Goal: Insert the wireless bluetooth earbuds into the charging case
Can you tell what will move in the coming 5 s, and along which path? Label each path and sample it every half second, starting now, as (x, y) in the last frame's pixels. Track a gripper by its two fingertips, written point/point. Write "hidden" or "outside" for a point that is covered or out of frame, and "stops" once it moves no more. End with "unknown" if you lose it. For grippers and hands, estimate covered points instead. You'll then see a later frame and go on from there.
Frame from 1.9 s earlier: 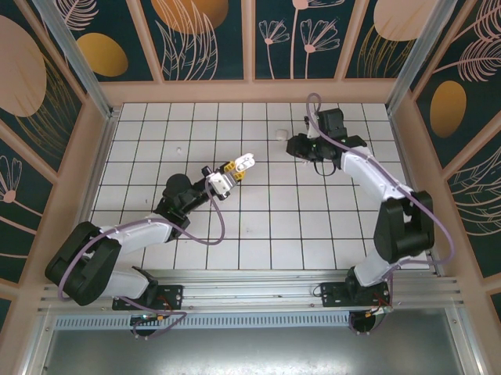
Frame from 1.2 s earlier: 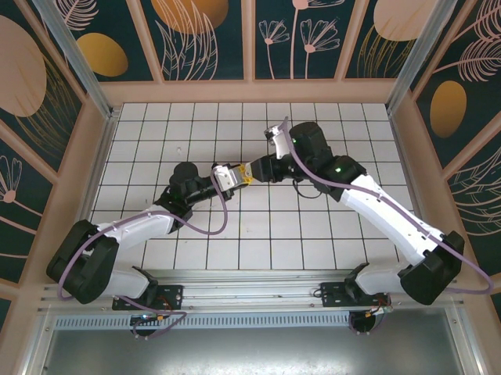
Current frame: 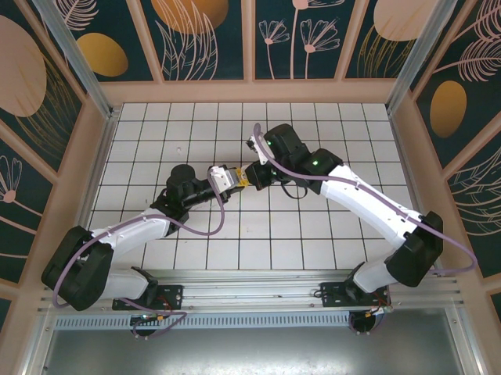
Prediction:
white charging case: (248, 173) (248, 170) (238, 158) (234, 155) (231, 160) (228, 163) (227, 165) (227, 166) (232, 170) (239, 174) (246, 177)
white earbud: hidden hidden (273, 285) (273, 285) (273, 285) hidden hidden hidden hidden hidden (257, 165)
robot's left gripper: (246, 175)/(247, 178) (244, 174)/(246, 177) (234, 160)/(236, 163) (229, 160)/(232, 162) (226, 165)/(229, 167) (224, 170)/(226, 172) (223, 170)/(225, 172) (223, 172)/(225, 174) (223, 173)/(226, 175) (240, 180)/(242, 183) (245, 181)/(246, 183)
robot's right gripper: (248, 174)/(250, 173) (256, 166)/(257, 165) (260, 162)/(261, 162) (277, 177)/(282, 179) (260, 261)/(271, 260) (269, 286)/(281, 283) (271, 284)/(283, 280) (274, 284)/(280, 281) (269, 271)/(272, 270) (267, 192)/(270, 191) (262, 168)/(264, 167)

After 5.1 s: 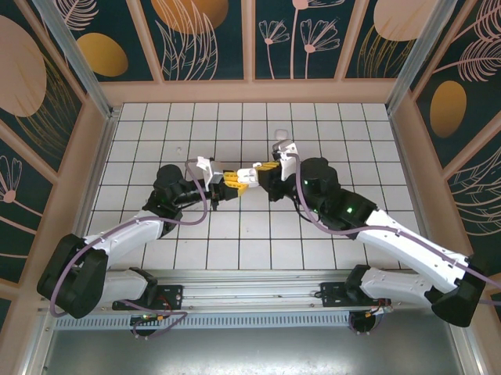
white earbud: (257, 165) (250, 167) (252, 166) (253, 167) (252, 172) (251, 176) (249, 181) stops
robot's right gripper: (258, 169)/(261, 167) (253, 173)/(255, 172) (255, 170)/(257, 169) (255, 174)/(258, 171) (252, 177)/(259, 172) (263, 170)/(276, 165) (292, 165)/(306, 167) (294, 158)/(303, 157) (295, 161)/(304, 157) (300, 163)/(309, 159) (304, 163)/(307, 161)

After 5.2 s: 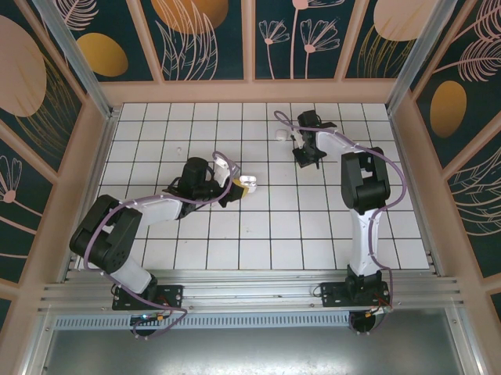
white charging case: (248, 184) (246, 176) (245, 165) (244, 155) (244, 155) (244, 155) (243, 155) (244, 157) (243, 155) (250, 163) (252, 169)
white earbud: (252, 184) (250, 180) hidden hidden hidden hidden hidden hidden hidden (255, 164) (262, 173)
white earbud: hidden hidden hidden (243, 152) hidden hidden hidden hidden hidden (246, 166) (252, 175)
robot's left gripper: (244, 187)/(245, 188) (239, 180)/(241, 182) (246, 164)/(248, 166) (244, 158)/(246, 160) (243, 157)/(245, 159) (243, 158)/(246, 160) (243, 159)/(245, 161) (244, 161)/(246, 163) (243, 160)/(245, 162) (247, 169)/(249, 171) (252, 174)/(253, 176)
robot's right gripper: (304, 162)/(306, 161) (299, 144)/(301, 144) (264, 145)/(265, 145) (250, 151)/(250, 152) (245, 155)/(245, 156) (244, 153)/(245, 154) (242, 155)/(243, 157) (245, 156)/(247, 161) (246, 156)/(250, 162) (269, 130)/(273, 132) (252, 156)/(253, 156)

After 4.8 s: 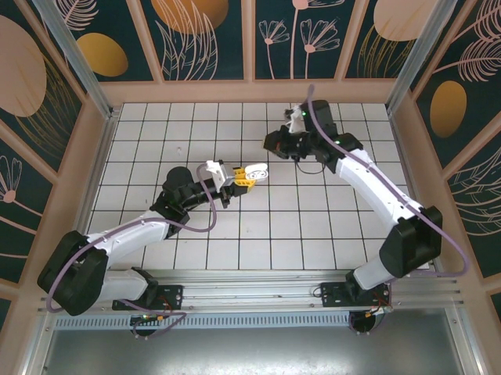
white charging case: (257, 172) (246, 164) (242, 146) (240, 155) (235, 155) (231, 155) (230, 155) hidden hidden hidden hidden
robot's left gripper: (252, 175)/(253, 178) (242, 165)/(244, 167) (238, 149)/(239, 150) (235, 157)/(237, 156) (220, 159)/(230, 160) (214, 151)/(226, 152) (214, 157)/(224, 159) (235, 149)/(245, 155) (243, 139)/(250, 145) (248, 140)/(252, 144) (250, 138)/(253, 141)
robot's right gripper: (262, 145)/(263, 146) (254, 157)/(254, 157) (290, 133)/(298, 137) (281, 125)/(294, 130) (281, 127)/(296, 133) (276, 134)/(290, 137) (277, 138)/(286, 141) (258, 114)/(267, 119) (248, 132)/(257, 138) stops

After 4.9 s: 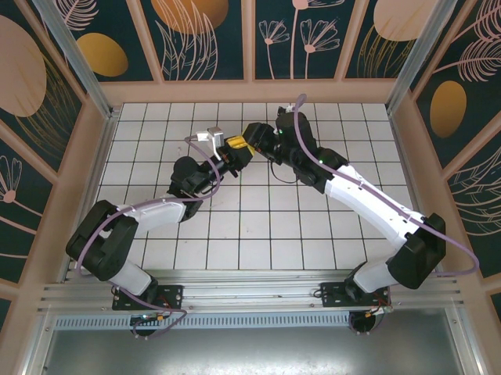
white charging case: hidden hidden (247, 133) (247, 135) (250, 138) (250, 138) (250, 138) (247, 149) (239, 156) (233, 156) (229, 155)
robot's left gripper: (249, 138)/(254, 142) (251, 139)/(253, 141) (247, 138)/(248, 139) (247, 141)/(247, 142) (250, 143)/(250, 144) (250, 144)/(250, 145) (231, 137)/(238, 146) (232, 153)/(236, 167) (238, 157)/(239, 165) (237, 160)/(237, 163) (228, 160)/(229, 162)
robot's right gripper: (246, 132)/(255, 138) (246, 130)/(257, 138) (262, 129)/(274, 135) (262, 133)/(270, 134) (258, 134)/(261, 134) (255, 135)/(257, 135) (257, 136)/(259, 135) (253, 146)/(254, 144) (243, 153)/(244, 152) (239, 151)/(244, 145) (243, 139)/(252, 137)

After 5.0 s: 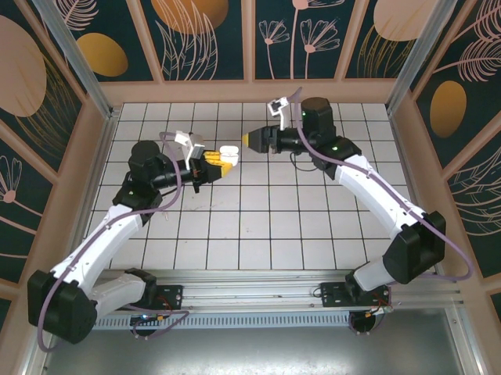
white charging case: (229, 155) (202, 158) (186, 159) (178, 160) (175, 161) (175, 161) (178, 159) (188, 155) (197, 152) stops
white earbud: (165, 216) (165, 216) (165, 216) (165, 216) hidden hidden hidden hidden (237, 198) hidden hidden
robot's left gripper: (228, 160)/(229, 162) (202, 162)/(204, 165) (181, 163)/(183, 166) (179, 165)/(181, 168) (175, 166)/(178, 168) (174, 166)/(178, 168) (179, 165)/(182, 167) (192, 161)/(194, 162) (198, 158)/(200, 159) stops
robot's right gripper: (244, 139)/(253, 136) (228, 154)/(236, 156) (174, 193)/(184, 192) (164, 204)/(174, 200) (162, 212)/(172, 207) (167, 213)/(172, 210) (190, 214)/(194, 211) (233, 197)/(241, 193) (241, 184)/(253, 184) (227, 199)/(238, 204) (231, 199)/(240, 204)

